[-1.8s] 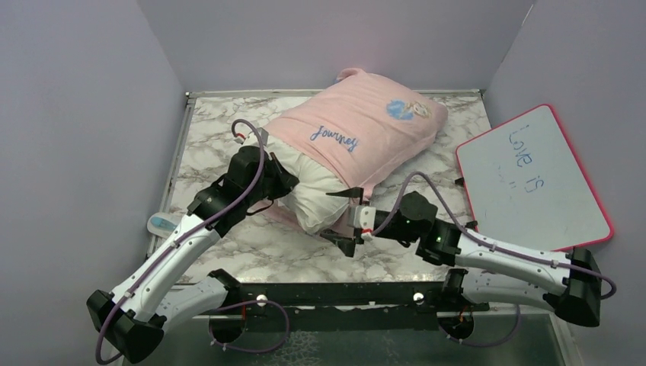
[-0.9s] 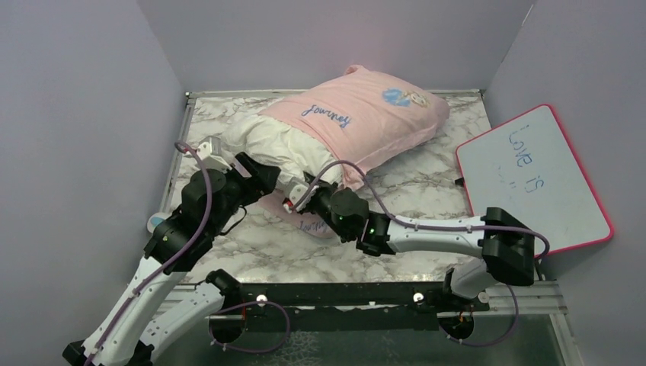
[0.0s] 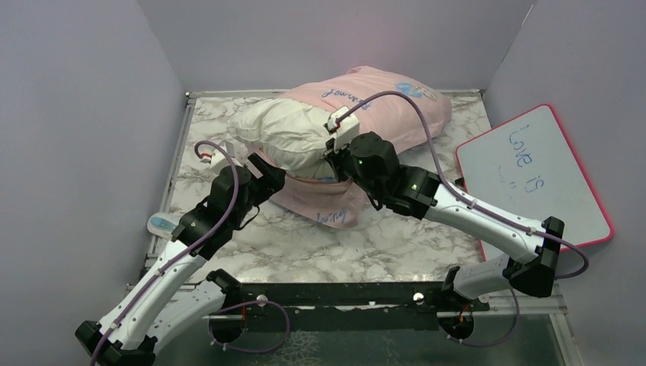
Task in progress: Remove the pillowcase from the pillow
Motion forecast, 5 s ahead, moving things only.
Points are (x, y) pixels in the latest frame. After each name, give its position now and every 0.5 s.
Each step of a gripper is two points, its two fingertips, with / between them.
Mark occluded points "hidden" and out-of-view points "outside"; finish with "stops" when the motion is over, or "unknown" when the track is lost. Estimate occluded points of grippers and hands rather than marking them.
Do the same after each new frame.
white pillow: (339, 122) (340, 122) (342, 126) (340, 135) (339, 139) (339, 143) (343, 156) (349, 174) stops
pink printed pillowcase: (362, 132) (362, 132) (366, 133) (364, 139) (364, 139) (365, 138) (365, 140) (365, 150) stops
robot's left gripper: (261, 183)/(282, 170) (253, 173)/(268, 158) (274, 177)/(278, 172) (277, 199)/(277, 199) (287, 199)/(290, 194) (269, 198)/(278, 187) (246, 192)/(261, 177) (234, 196)/(255, 178) (251, 204)/(269, 187) (264, 193)/(264, 193) (264, 198)/(264, 198)
robot's right gripper: (326, 152)/(326, 152) (326, 152)/(326, 152) (324, 159)/(324, 159) (319, 163)/(319, 163) (324, 164)/(324, 163) (325, 171)/(325, 170) (303, 239)/(306, 230) (310, 190)/(328, 159) (279, 163)/(300, 140) (284, 149)/(298, 136) (309, 125)/(309, 125)

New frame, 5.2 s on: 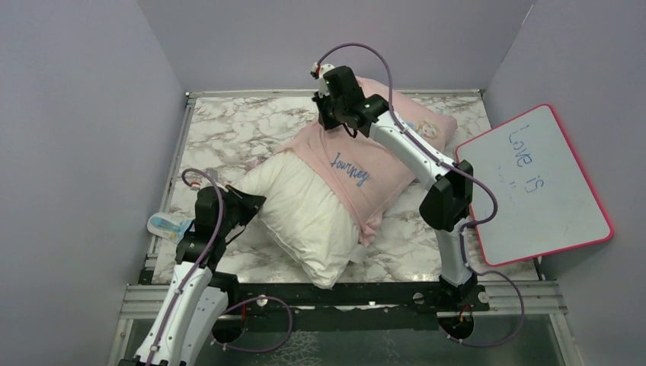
white pillow: (348, 179) (339, 178) (332, 164) (331, 166) (328, 164) (328, 160) (328, 158) stops
pink printed pillowcase: (370, 153) (365, 159) (358, 152) (357, 153) (355, 152) stops
robot's left gripper: (263, 198)/(263, 198) (246, 178)/(246, 178) (226, 154)/(243, 137) (230, 187)/(251, 173) (241, 202)/(261, 190) (246, 198)/(264, 189) (251, 194)/(269, 187) (285, 189)/(309, 184) (292, 227)/(313, 219) (268, 231)/(286, 215) (261, 209)/(270, 202)
robot's right gripper: (322, 119)/(322, 119) (331, 116)/(351, 107) (380, 157)/(406, 161) (361, 209)/(373, 216) (345, 199)/(351, 203) (337, 187)/(337, 187) (334, 187)/(334, 187) (337, 188)/(337, 188) (334, 185)/(334, 185) (335, 186)/(335, 186) (341, 188)/(341, 188)

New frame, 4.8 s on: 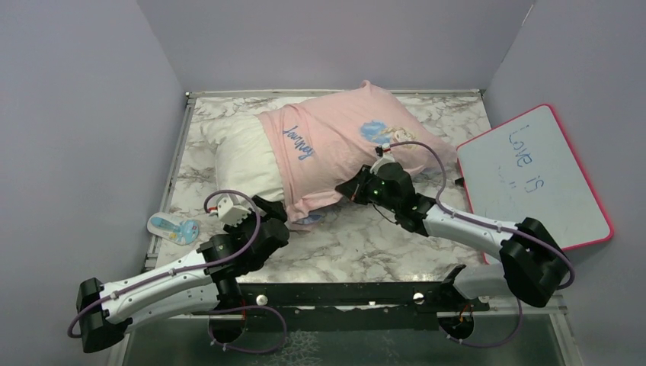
white pillow: (328, 154) (328, 154) (327, 155) (327, 155) (327, 154) (325, 156) (323, 159) (322, 170) (327, 179) stops
pink printed pillowcase: (353, 148) (354, 148) (356, 148) (357, 147) (359, 145) (357, 147) (353, 150) (354, 160) (364, 164) stops
robot's left gripper: (260, 218)/(278, 202) (258, 205)/(258, 205) (262, 206)/(262, 206) (269, 206)/(269, 206) (269, 206)/(269, 206) (269, 211)/(269, 211) (269, 219)/(269, 219) (278, 233)/(278, 233) (268, 187)/(298, 183) (245, 147)/(275, 136) (239, 157)/(249, 148)
robot's right gripper: (338, 187)/(338, 187) (355, 183)/(355, 183) (349, 191)/(357, 192) (318, 212)/(328, 215) (320, 193)/(320, 193) (350, 186)/(351, 187) (360, 169)/(370, 167) (326, 140)/(348, 133) (339, 180)/(353, 177) (339, 182)/(354, 181) (334, 173)/(351, 172)

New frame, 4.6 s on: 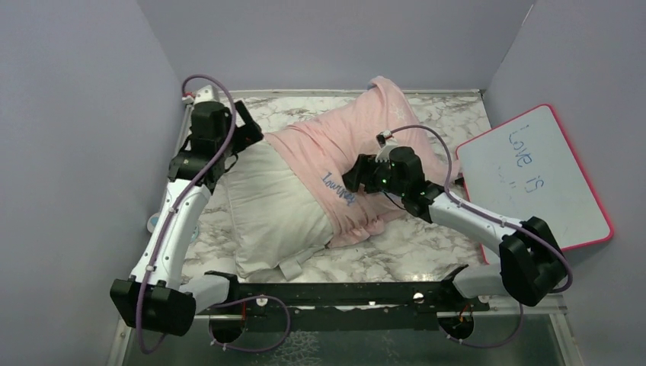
white pillow: (328, 179) (329, 182) (330, 185) (331, 186) (335, 185) (333, 193) stops
pink printed pillowcase: (363, 164) (363, 167) (362, 170) (361, 170) (366, 170) (374, 190) stops
robot's left gripper: (231, 141)/(259, 127) (248, 155)/(250, 153) (254, 148)/(254, 148) (265, 151)/(265, 151) (261, 150)/(262, 150) (245, 143)/(245, 143) (248, 143)/(249, 143) (250, 143)/(250, 143) (258, 144)/(258, 144) (254, 149)/(255, 148) (254, 150)/(254, 150)
robot's right gripper: (338, 183)/(354, 181) (333, 168)/(351, 167) (311, 126)/(335, 119) (301, 122)/(324, 115) (327, 120)/(327, 120) (353, 127)/(353, 127) (332, 113)/(357, 112) (342, 120)/(362, 116) (316, 130)/(336, 128) (374, 123)/(374, 123) (350, 121)/(368, 119)

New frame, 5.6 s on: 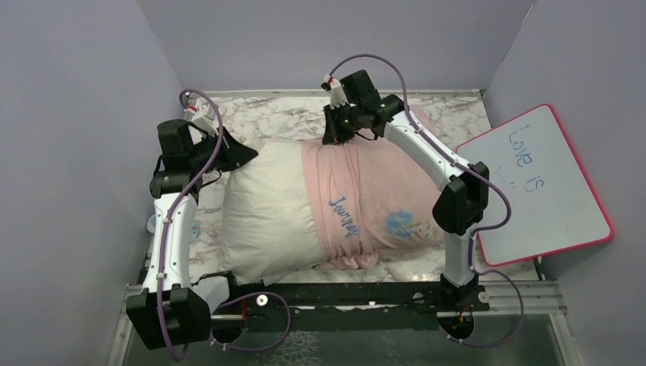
white pillow: (337, 198) (340, 197) (338, 199) (337, 200) (339, 200) (334, 195) (322, 180) (319, 178) (321, 173) stops
pink printed pillowcase: (380, 195) (393, 196) (388, 197) (388, 199) (393, 200) (387, 195) (370, 188) (369, 185) (371, 177) stops
robot's left gripper: (255, 151)/(255, 151) (252, 148)/(253, 148) (249, 151)/(249, 151) (246, 152)/(247, 152) (246, 151)/(247, 151) (244, 146)/(245, 146) (223, 99)/(241, 90) (264, 133)/(284, 129) (271, 197)/(289, 196) (274, 216)/(288, 208) (283, 213)/(288, 211)
robot's right gripper: (326, 141)/(326, 141) (363, 131)/(363, 131) (341, 127)/(359, 125) (323, 150)/(338, 145) (354, 140)/(356, 140) (374, 123)/(401, 121) (355, 172)/(374, 170) (322, 195)/(338, 190) (328, 169)/(347, 167) (342, 236)/(357, 236) (317, 226)/(334, 235)

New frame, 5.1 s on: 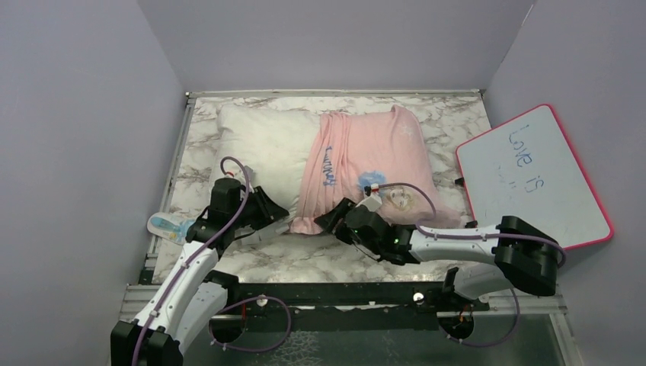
white pillow: (322, 172) (324, 169) (329, 169) (332, 170) (333, 168) (334, 163) (330, 163) (331, 160) (325, 163) (318, 167) (313, 173)
pink printed pillowcase: (368, 175) (372, 171) (380, 171) (385, 173) (385, 172) (386, 170) (385, 170) (389, 168) (388, 169) (385, 171) (378, 176)
robot's left gripper: (284, 214)/(288, 212) (287, 208)/(287, 208) (284, 203)/(288, 202) (298, 222)/(310, 215) (291, 217)/(302, 204) (300, 188)/(300, 188) (285, 190)/(285, 190) (297, 186)/(297, 186) (295, 185)/(295, 185) (270, 188)/(270, 188) (269, 197)/(269, 197)
robot's right gripper: (317, 218)/(328, 225) (332, 208)/(332, 209) (357, 211)/(357, 211) (352, 212)/(352, 212) (351, 210)/(351, 210) (353, 207)/(353, 207) (371, 195)/(373, 195) (334, 206)/(351, 209) (343, 199)/(343, 199) (365, 196)/(365, 196) (356, 215)/(368, 216)

